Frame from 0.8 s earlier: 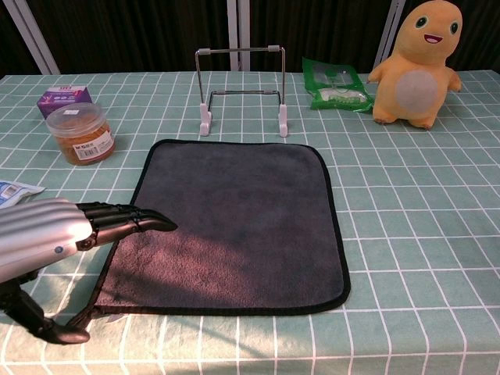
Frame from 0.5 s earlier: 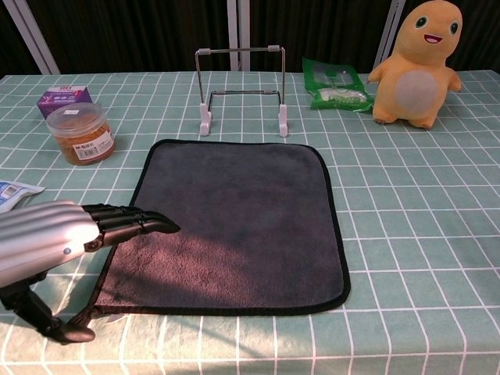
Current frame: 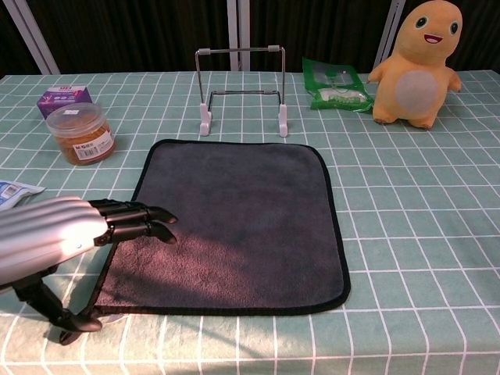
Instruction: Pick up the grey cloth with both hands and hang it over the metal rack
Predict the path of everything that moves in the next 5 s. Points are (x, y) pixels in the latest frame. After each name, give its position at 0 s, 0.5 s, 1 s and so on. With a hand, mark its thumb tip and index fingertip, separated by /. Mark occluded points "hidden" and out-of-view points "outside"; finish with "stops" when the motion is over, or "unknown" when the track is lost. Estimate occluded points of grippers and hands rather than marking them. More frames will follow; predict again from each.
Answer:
grey cloth with blue reverse side: (229, 230) (229, 229) (230, 229) (232, 227) (237, 225) (244, 219) (245, 212) (245, 205) (242, 198) (238, 188) (233, 145)
left robot hand: (101, 327)/(175, 241) (114, 303)/(168, 246) (125, 283)/(152, 255) (134, 268)/(140, 257) (150, 238)/(152, 230) (170, 196)/(173, 187) (184, 161)/(187, 151) (184, 143)/(186, 135) (176, 140)/(178, 132) (166, 138)/(168, 129) (157, 77)/(158, 68)
right robot hand: outside outside outside outside outside (472, 293)/(418, 201) (401, 314)/(348, 210) (340, 303)/(296, 210) (326, 278)/(303, 227) (322, 242)/(320, 230) (310, 136)/(305, 121)

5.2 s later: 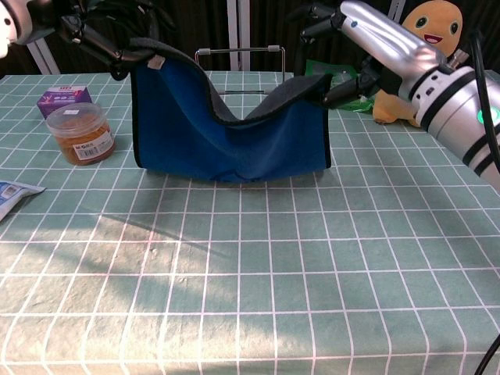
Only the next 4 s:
grey cloth with blue reverse side: (231, 127) (235, 89) (237, 66) (238, 55) (240, 62) (242, 83) (239, 91) stops
left robot hand: (153, 53)/(154, 43) (172, 4)/(172, 0) outside outside outside outside outside outside outside
right robot hand: (305, 94)/(299, 78) (291, 23)/(287, 9) outside outside outside outside outside outside outside

